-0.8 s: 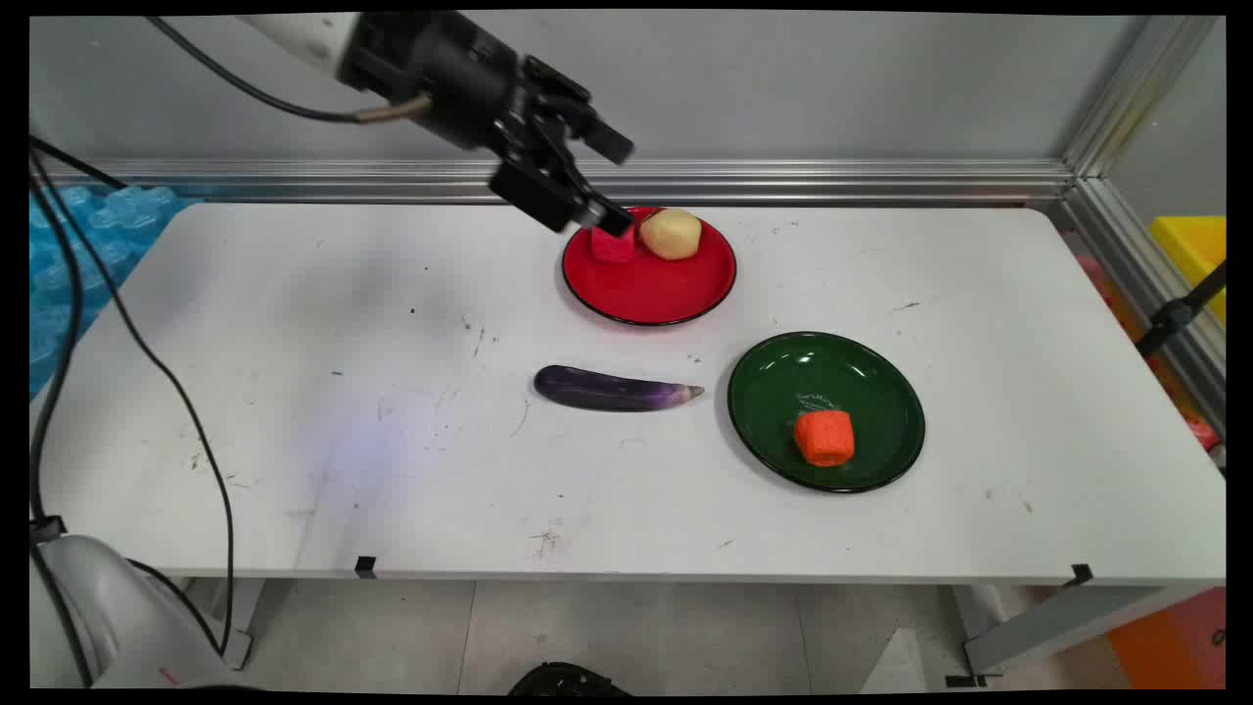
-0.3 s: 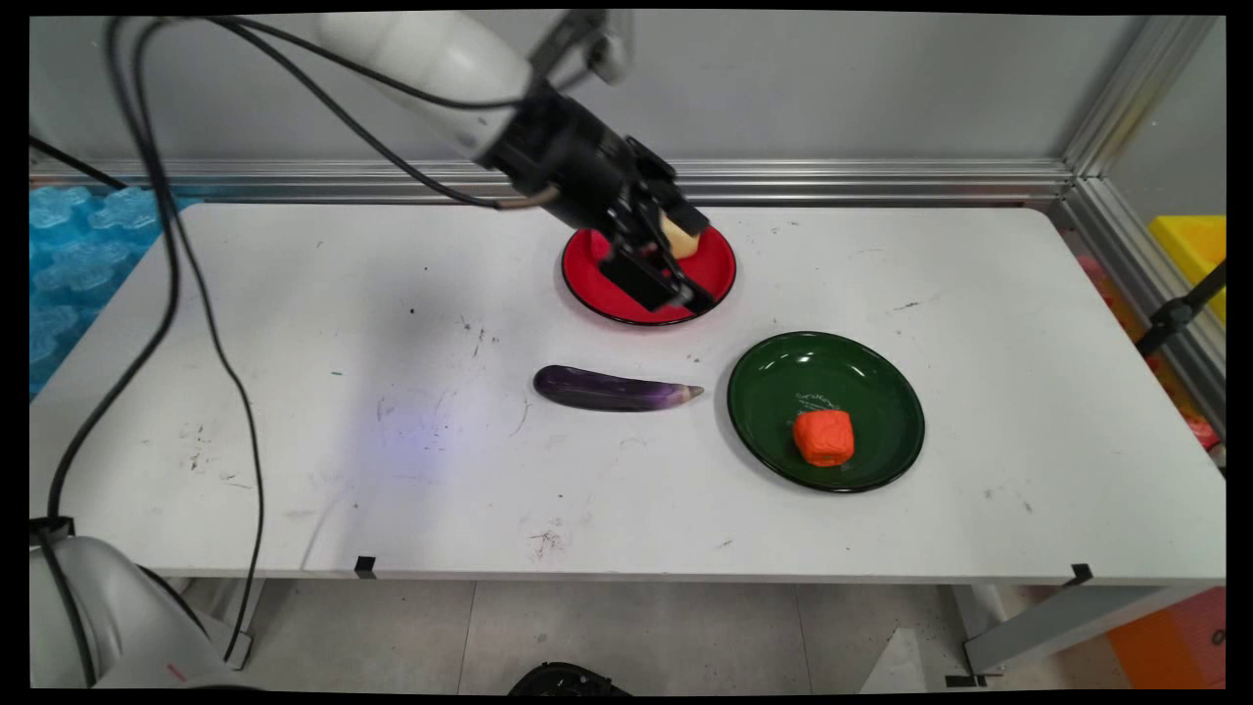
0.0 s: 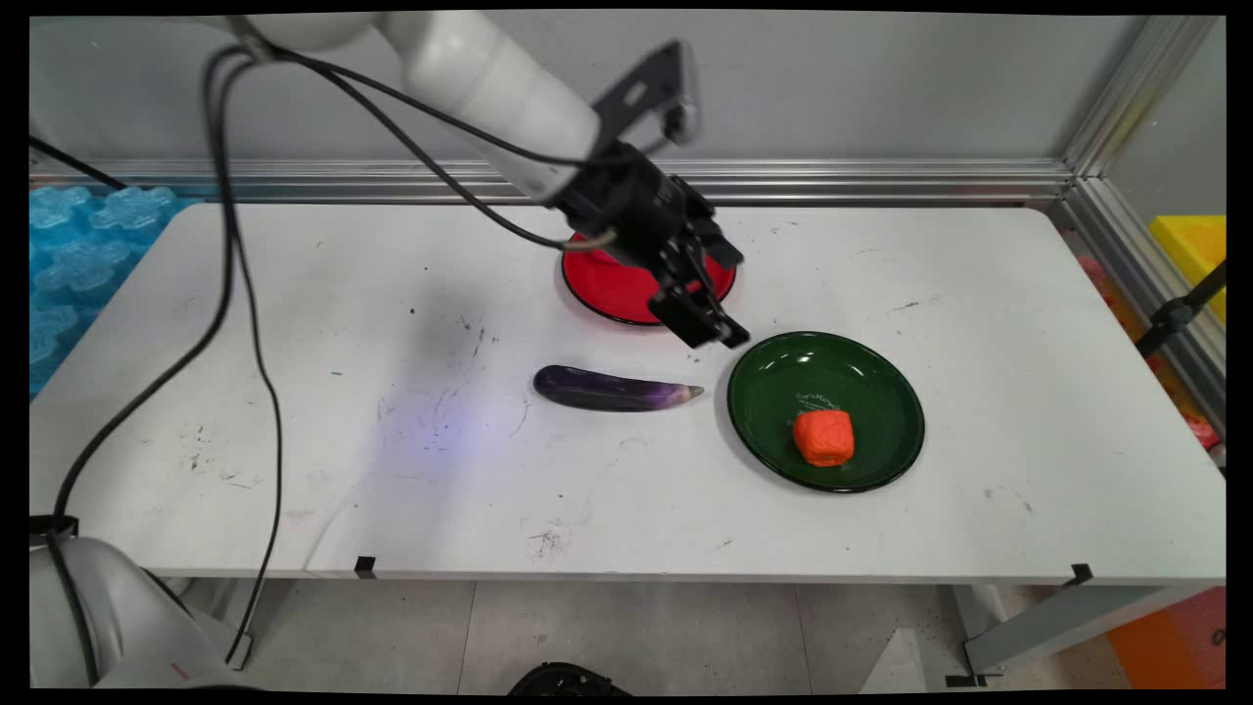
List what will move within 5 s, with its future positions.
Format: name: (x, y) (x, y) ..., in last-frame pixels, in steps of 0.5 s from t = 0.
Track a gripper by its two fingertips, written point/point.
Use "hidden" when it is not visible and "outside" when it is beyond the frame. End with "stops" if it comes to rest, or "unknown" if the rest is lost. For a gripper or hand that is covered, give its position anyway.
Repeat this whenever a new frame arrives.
orange carrot chunk: (824, 437) (824, 437) (824, 437) (824, 437) (824, 426) (815, 394) (776, 364) (703, 362) (680, 394) (657, 425) (640, 448)
robot gripper: (742, 341)/(738, 260) (775, 386)/(784, 311) (811, 429)/(815, 353) (823, 457)/(823, 387) (827, 452)/(824, 398) (818, 421)/(816, 374) (777, 395)/(778, 347) (703, 396)/(705, 345) (676, 427)/(681, 376) (650, 459)/(658, 408) (630, 482)/(640, 431)

